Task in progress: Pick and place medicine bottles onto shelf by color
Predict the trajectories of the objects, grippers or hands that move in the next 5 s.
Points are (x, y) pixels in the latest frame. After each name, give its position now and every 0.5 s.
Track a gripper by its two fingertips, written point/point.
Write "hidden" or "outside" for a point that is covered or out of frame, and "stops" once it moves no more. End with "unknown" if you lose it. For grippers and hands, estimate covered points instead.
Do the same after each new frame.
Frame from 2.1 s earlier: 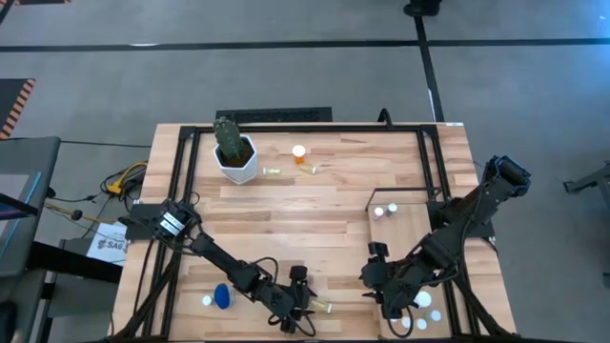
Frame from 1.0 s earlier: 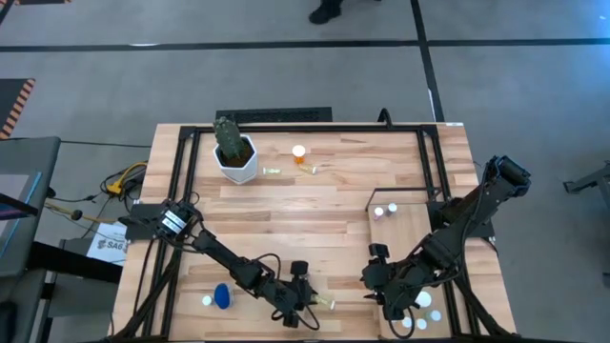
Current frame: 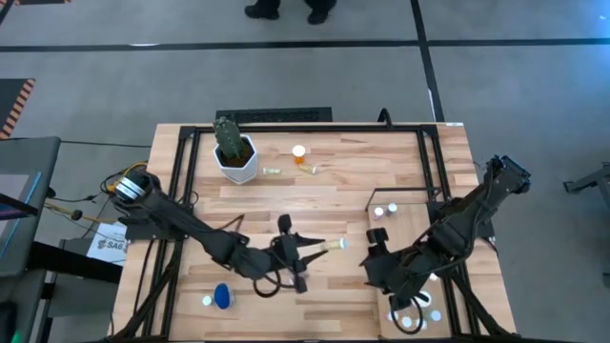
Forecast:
robot's left gripper: (325, 242)/(327, 249) (323, 241)/(325, 248) (325, 234)/(327, 241) (325, 234)/(327, 241) (325, 234)/(327, 241) (324, 225)/(329, 243) (321, 226)/(327, 243) (319, 228)/(325, 244) (317, 229)/(323, 245) stops
robot's right gripper: (366, 283)/(360, 265) (347, 250)/(343, 231) (340, 248)/(335, 229) (336, 247)/(333, 232) (336, 246)/(333, 234) (350, 239)/(348, 228) (389, 239)/(390, 228) (399, 262)/(401, 253) (392, 282)/(396, 274) (393, 293)/(397, 286) (397, 297)/(400, 289)

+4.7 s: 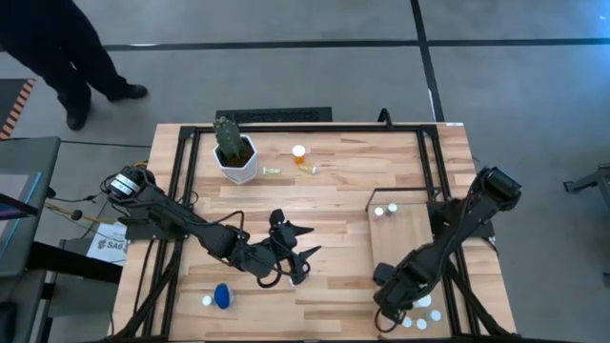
robot's left gripper: (314, 230)/(321, 245) (314, 229)/(320, 245) (313, 229)/(319, 245) (312, 229)/(319, 245) (312, 229)/(319, 244) (312, 228)/(319, 244) (312, 228)/(319, 244) (314, 236)/(320, 251) (297, 257)/(304, 271) (294, 272)/(300, 285) (292, 273)/(298, 286)
robot's right gripper: (397, 301)/(401, 294) (396, 297)/(399, 289) (398, 300)/(402, 292) (399, 301)/(403, 294) (400, 300)/(404, 292) (398, 298)/(401, 289) (396, 299)/(401, 286) (387, 287)/(389, 273) (364, 271)/(363, 256) (356, 269)/(355, 254) (355, 273)/(353, 259)

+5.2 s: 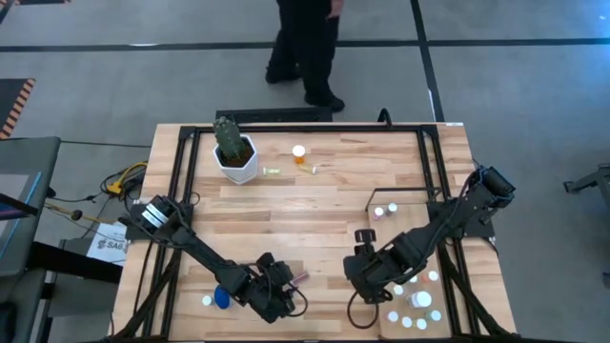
red vial with white cap: (298, 278) (297, 284) (295, 289) (292, 294) hidden (305, 275) (307, 272) (310, 269) (313, 264) (317, 259) (334, 236)
robot's left gripper: (291, 274)/(297, 287) (292, 272)/(298, 285) (295, 278)/(297, 283) (288, 298)/(291, 304) (281, 294)/(284, 299) (302, 272)/(305, 279) (305, 265)/(308, 272) (306, 262)/(309, 269) (309, 263)/(311, 270) (311, 260)/(314, 270) (318, 232)/(325, 249)
robot's right gripper: (355, 275)/(353, 260) (352, 275)/(350, 260) (354, 274)/(352, 260) (354, 271)/(352, 258) (348, 271)/(345, 257) (330, 274)/(326, 261) (319, 273)/(315, 261) (316, 271)/(312, 259) (317, 270)/(314, 258) (319, 268)/(316, 260) (340, 242)/(339, 233)

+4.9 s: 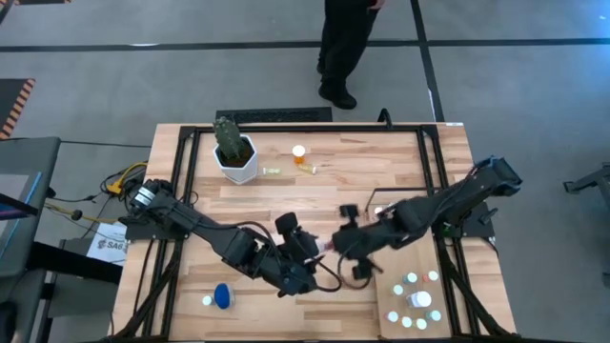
red vial with white cap: (325, 247) (363, 199) (380, 180) (372, 197) (355, 213) (351, 218) (351, 220) (351, 227) (352, 241) (342, 267) (335, 283)
robot's left gripper: (318, 238)/(323, 254) (325, 207)/(334, 223) (369, 195)/(374, 214) (353, 189)/(358, 208) (357, 205)/(359, 222) (358, 212)/(359, 221) (358, 217)/(359, 224) (359, 218)/(359, 225) (361, 233)/(361, 239) (346, 272)/(344, 277) (342, 286)/(339, 291)
robot's right gripper: (334, 251)/(332, 243) (363, 204)/(364, 194) (384, 179)/(384, 169) (373, 207)/(372, 197) (348, 225)/(347, 215) (349, 230)/(348, 220) (350, 231)/(349, 221) (351, 232)/(349, 221) (374, 242)/(370, 222) (361, 273)/(352, 254) (345, 293)/(335, 275)

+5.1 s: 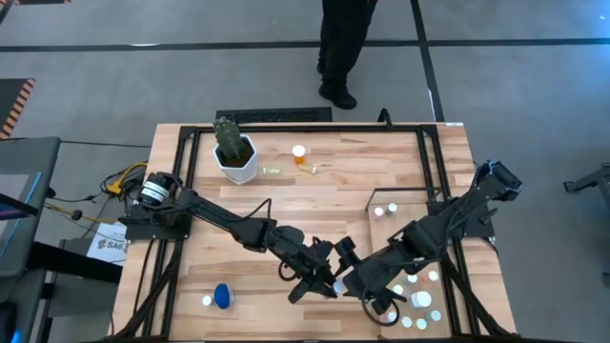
robot's left gripper: (341, 289)/(338, 294) (340, 289)/(338, 295) (341, 288)/(339, 293) (344, 283)/(340, 293) (346, 271)/(343, 283) (344, 273)/(342, 286) (343, 275)/(341, 289) (342, 279)/(340, 292) (342, 278)/(341, 291) (340, 280)/(339, 293) (299, 269)/(304, 281)
robot's right gripper: (344, 294)/(333, 277) (339, 298)/(330, 283) (337, 296)/(330, 284) (338, 294)/(332, 285) (369, 273)/(365, 264) (391, 267)/(389, 258) (386, 272)/(386, 263) (386, 282)/(386, 273) (387, 287)/(386, 276) (383, 288)/(381, 271) (374, 270)/(371, 254)

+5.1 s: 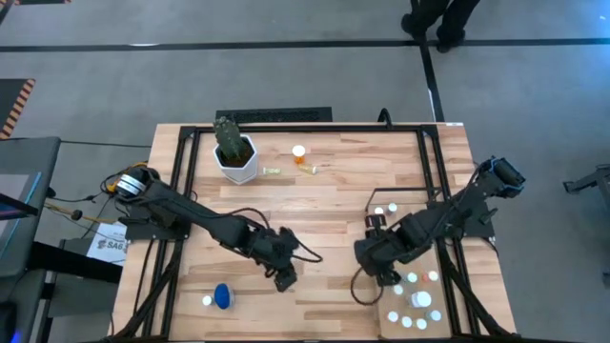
robot's left gripper: (290, 264)/(296, 275) (262, 265)/(269, 277) (262, 264)/(270, 275) (266, 250)/(275, 259) (261, 248)/(269, 259) (258, 247)/(266, 258) (259, 246)/(267, 257) (260, 243)/(268, 254) (261, 237)/(268, 249) (260, 232)/(266, 244) (261, 228)/(266, 241)
robot's right gripper: (370, 263)/(367, 247) (340, 244)/(339, 228) (315, 214)/(314, 200) (309, 176)/(313, 165) (305, 170)/(309, 159) (307, 172)/(311, 161) (312, 172)/(314, 160) (312, 173)/(313, 162) (313, 173)/(312, 161) (314, 173)/(312, 161) (318, 179)/(318, 169)

